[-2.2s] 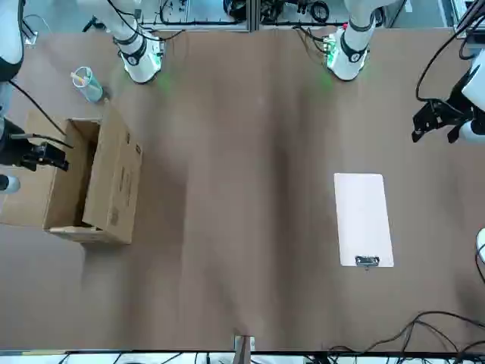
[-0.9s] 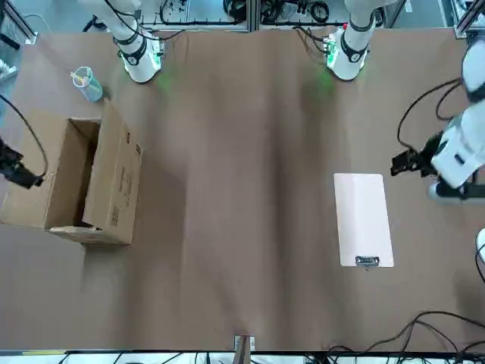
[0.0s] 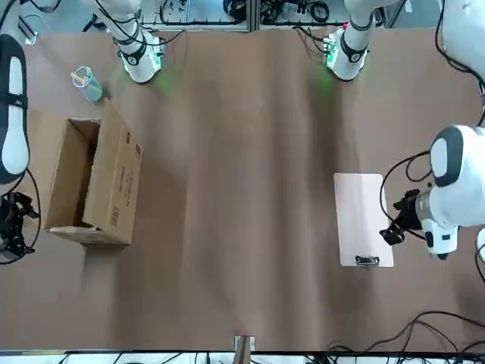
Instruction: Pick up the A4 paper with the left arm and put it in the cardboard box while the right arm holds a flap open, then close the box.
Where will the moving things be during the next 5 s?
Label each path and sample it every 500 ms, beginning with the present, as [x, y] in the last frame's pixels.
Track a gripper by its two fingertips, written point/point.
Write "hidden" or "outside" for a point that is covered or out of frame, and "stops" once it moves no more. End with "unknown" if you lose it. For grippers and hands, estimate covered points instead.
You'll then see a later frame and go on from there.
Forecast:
cardboard box: [86, 179] [86, 179] [86, 179] [86, 179] [86, 179] [85, 180] [103, 171] [134, 164] [171, 159] [204, 177] [210, 183]
white A4 paper clipboard: [363, 220] [363, 220] [363, 220] [363, 220] [363, 220] [363, 220] [363, 220] [363, 221] [363, 222] [367, 223] [372, 224]
left gripper: [38, 215]/[33, 251] [43, 215]/[39, 249] [49, 215]/[45, 248] [54, 218]/[49, 245] [53, 225]/[51, 239] [53, 229]/[52, 235] [71, 218]/[70, 224] [103, 209]/[102, 216] [143, 203]/[142, 210] [171, 211]/[169, 217] [180, 224]/[176, 229]
right gripper: [388, 242]/[397, 206] [387, 257]/[389, 219] [383, 270]/[380, 233] [373, 274]/[372, 244] [373, 271]/[372, 252] [373, 268]/[372, 259] [370, 268]/[370, 260] [368, 268]/[368, 261] [367, 268]/[367, 262] [366, 268]/[366, 261] [374, 268]/[375, 261]

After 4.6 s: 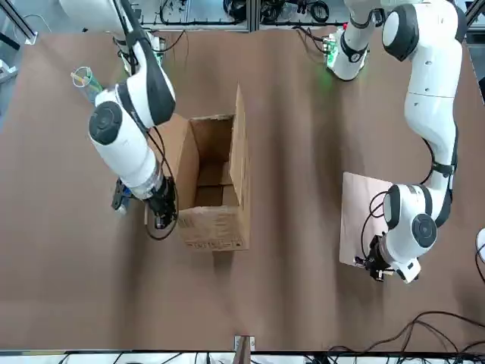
cardboard box: [210, 179] [210, 184] [210, 190] stops
white A4 paper clipboard: [367, 223] [374, 225] [385, 218] [389, 197] [390, 165] [375, 140] [342, 120] [306, 101] [270, 82] [238, 91] [221, 103]
left gripper: [177, 213]/[174, 219] [180, 226]/[177, 232] [183, 238]/[179, 243] [183, 239]/[179, 244] [184, 249]/[177, 251] [188, 247]/[180, 249] [155, 227]/[148, 230] [113, 203]/[108, 208] [70, 180]/[67, 187] [64, 168]/[64, 175] [66, 167]/[65, 174]
right gripper: [366, 268]/[366, 261] [376, 268]/[377, 261] [390, 262]/[391, 256] [395, 244]/[396, 237] [391, 216]/[393, 209] [371, 189]/[374, 183] [341, 166]/[342, 159] [308, 144]/[307, 136] [276, 121]/[273, 114] [243, 129]/[240, 122] [226, 141]/[223, 134]

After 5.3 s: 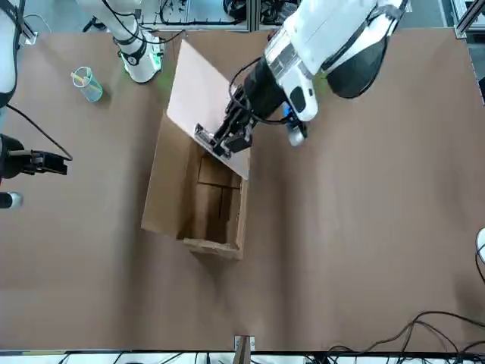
cardboard box: [209, 190] [209, 190] [209, 190] [209, 190] [209, 189] [208, 188] [210, 186] [218, 189] stops
white A4 paper clipboard: [211, 110] [210, 137] [213, 159] [215, 165] [215, 169] [215, 172] [217, 170] [224, 177] [227, 206] stops
left gripper: [67, 167]/[66, 174] [67, 167]/[66, 174] [68, 167]/[67, 174] [68, 167]/[67, 174] [68, 167]/[68, 174] [69, 167]/[68, 174] [69, 167]/[68, 174] [69, 167]/[68, 174] [70, 167]/[69, 174] [70, 167]/[69, 174] [82, 164]/[81, 171]
right gripper: [216, 149]/[213, 142] [214, 177]/[211, 171] [218, 200]/[215, 194] [218, 206]/[215, 201] [217, 208]/[214, 203] [217, 209]/[214, 203] [222, 209]/[219, 204] [230, 217]/[227, 211] [242, 221]/[231, 217] [240, 225]/[232, 223] [282, 203]/[272, 199]

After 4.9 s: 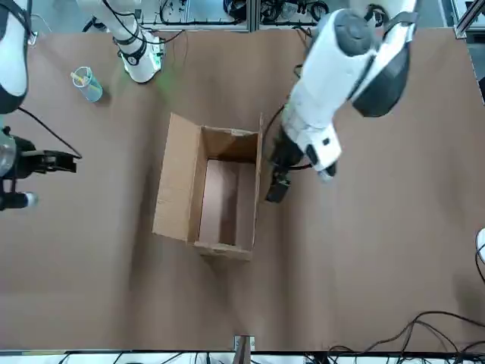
left gripper: [77, 165]/[76, 171] [103, 160]/[103, 168] [124, 156]/[124, 164] [149, 160]/[149, 168] [165, 165]/[164, 171] [170, 163]/[169, 170] [198, 161]/[197, 168] [200, 167]/[200, 174] [203, 173]/[202, 181] [205, 180]/[205, 187] [206, 179]/[205, 187]
right gripper: [278, 202]/[268, 199] [291, 206]/[282, 199] [269, 208]/[264, 201] [251, 206]/[246, 200] [243, 218]/[238, 212] [242, 217]/[237, 212] [242, 218]/[237, 214] [262, 220]/[257, 215] [282, 221]/[276, 217] [302, 223]/[296, 218] [334, 211]/[342, 208]

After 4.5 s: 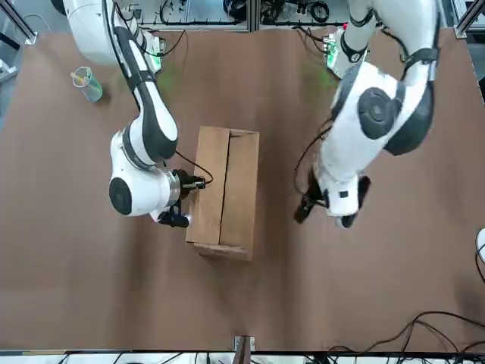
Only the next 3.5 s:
left gripper: [205, 180]/[205, 187] [206, 179]/[205, 187] [206, 179]/[205, 187] [196, 178]/[195, 185] [146, 171]/[145, 178] [95, 164]/[94, 171] [75, 154]/[74, 162] [55, 143]/[53, 152]
right gripper: [302, 223]/[296, 218] [334, 211]/[342, 208] [366, 200]/[389, 197] [390, 188]/[426, 186] [388, 177]/[423, 174] [385, 165]/[420, 162] [387, 166]/[421, 164] [389, 167]/[423, 166]

